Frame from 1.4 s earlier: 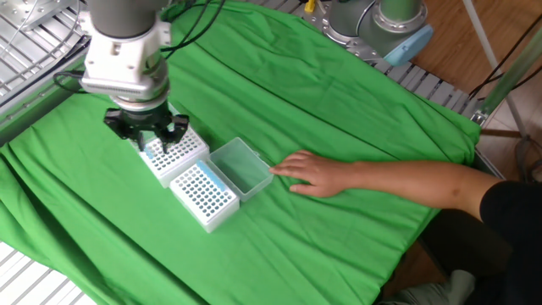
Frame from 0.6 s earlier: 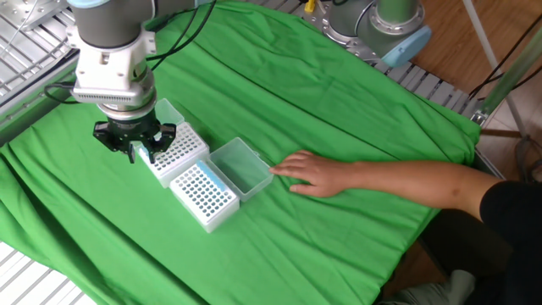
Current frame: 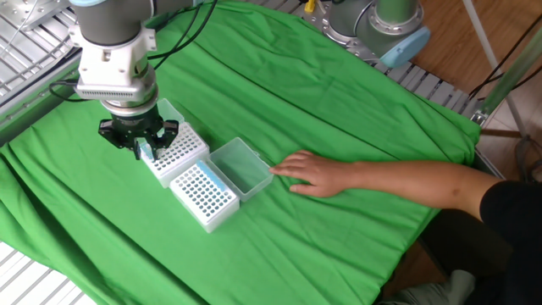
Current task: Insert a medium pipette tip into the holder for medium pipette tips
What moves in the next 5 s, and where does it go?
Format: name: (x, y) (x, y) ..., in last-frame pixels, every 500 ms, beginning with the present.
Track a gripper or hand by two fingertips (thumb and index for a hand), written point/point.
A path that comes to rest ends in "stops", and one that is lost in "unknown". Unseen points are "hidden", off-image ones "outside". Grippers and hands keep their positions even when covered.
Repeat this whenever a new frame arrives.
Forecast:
blue pipette tip: (152, 156) (152, 156) (152, 156) (152, 156) (152, 156) (150, 155) (150, 149) (156, 147) (177, 160) (200, 176) (219, 189)
gripper: (158, 157)/(140, 157) (158, 154)/(149, 154) (155, 153)/(152, 153) (157, 153)/(145, 153) (157, 155)/(146, 155) (152, 154)/(149, 154) (150, 146)/(149, 146) (155, 141)/(154, 141) (178, 157)/(178, 157) (206, 176)/(206, 176) (222, 186)/(221, 186)

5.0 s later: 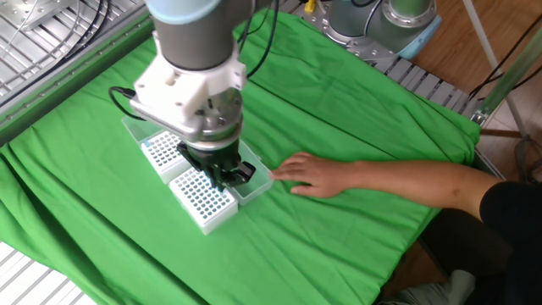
gripper: (221, 186)/(221, 186) (226, 187)/(226, 186) (226, 188)/(226, 188) (225, 191)/(225, 191) (234, 193)/(220, 187) (209, 184)/(194, 180) (174, 166)/(156, 164) (154, 147)/(136, 146) (151, 138)/(133, 138) (155, 138)/(139, 138) (157, 141)/(141, 140)

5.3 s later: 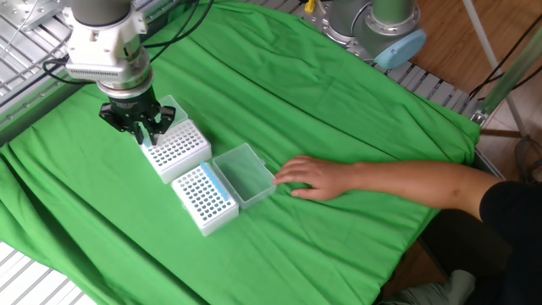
blue pipette tip: (147, 144) (147, 144) (144, 144) (146, 136) (160, 141) (188, 167) (214, 191) (218, 198) (219, 200) stops
gripper: (157, 143)/(143, 143) (152, 146)/(145, 145) (146, 144)/(145, 144) (147, 134)/(147, 134) (162, 137)/(161, 136) (190, 163)/(190, 163) (216, 187)/(216, 186) (220, 195)/(220, 195) (222, 198)/(221, 197) stops

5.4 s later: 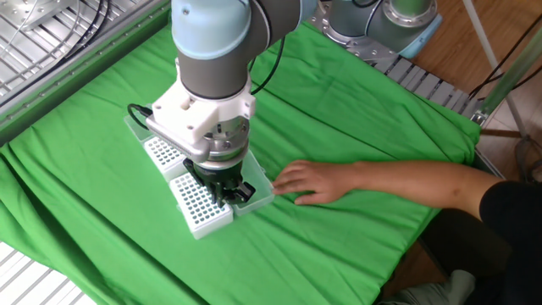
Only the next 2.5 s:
blue pipette tip: hidden (221, 202) (216, 203) (202, 208) (194, 210) (194, 210)
blue pipette tip: (218, 203) (223, 206) (218, 208) (205, 212) (196, 214) (196, 214)
white tip box with clear lid and row of blue tips: (221, 192) (221, 192) (216, 194) (203, 198) (195, 199) (195, 199)
human hand: (295, 202)/(273, 191) (295, 202)/(273, 191) (290, 204)/(268, 193) (278, 209)/(255, 198) (284, 230)/(265, 219) outside
gripper: (224, 205)/(218, 200) (232, 206)/(219, 198) (224, 193)/(216, 188) (200, 161)/(194, 157) (179, 131)/(176, 129) (170, 118)/(168, 117)

